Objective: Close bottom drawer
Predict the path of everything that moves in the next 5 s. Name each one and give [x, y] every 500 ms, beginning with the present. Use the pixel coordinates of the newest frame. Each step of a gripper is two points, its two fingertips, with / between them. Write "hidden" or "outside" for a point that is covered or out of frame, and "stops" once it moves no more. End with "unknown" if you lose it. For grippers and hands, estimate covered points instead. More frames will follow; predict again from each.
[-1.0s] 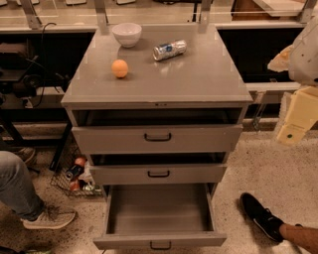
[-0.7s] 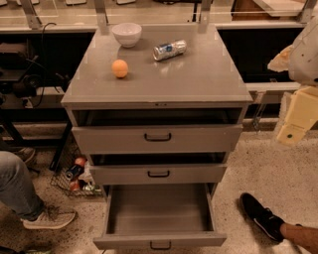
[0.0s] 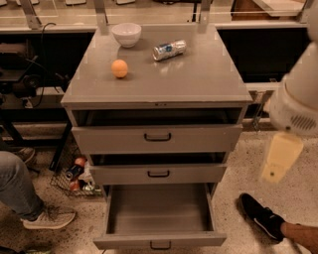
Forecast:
robot gripper with yellow fingers: [263, 177]/[269, 184] [240, 226]/[244, 231] [235, 252]/[238, 252] [234, 252]/[238, 252] outside outside outside outside outside [198, 252]/[200, 252] [196, 251]/[198, 252]

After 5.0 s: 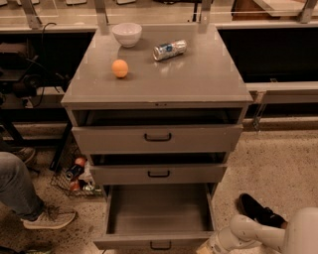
gray drawer with black handle: [160, 217] [159, 214] [159, 210] [159, 207] [159, 207] [159, 204] [159, 200] [158, 198] [158, 195] [158, 194] [158, 192]
robot gripper with yellow fingers: [196, 251]/[198, 252] [193, 245]/[196, 249] [189, 238]/[192, 242] [186, 231]/[189, 235] [187, 229]/[190, 234] [187, 223]/[189, 228] [186, 216]/[189, 222] [184, 209]/[186, 214] [183, 203]/[185, 208] [184, 202]/[186, 207] [183, 199]/[185, 203]

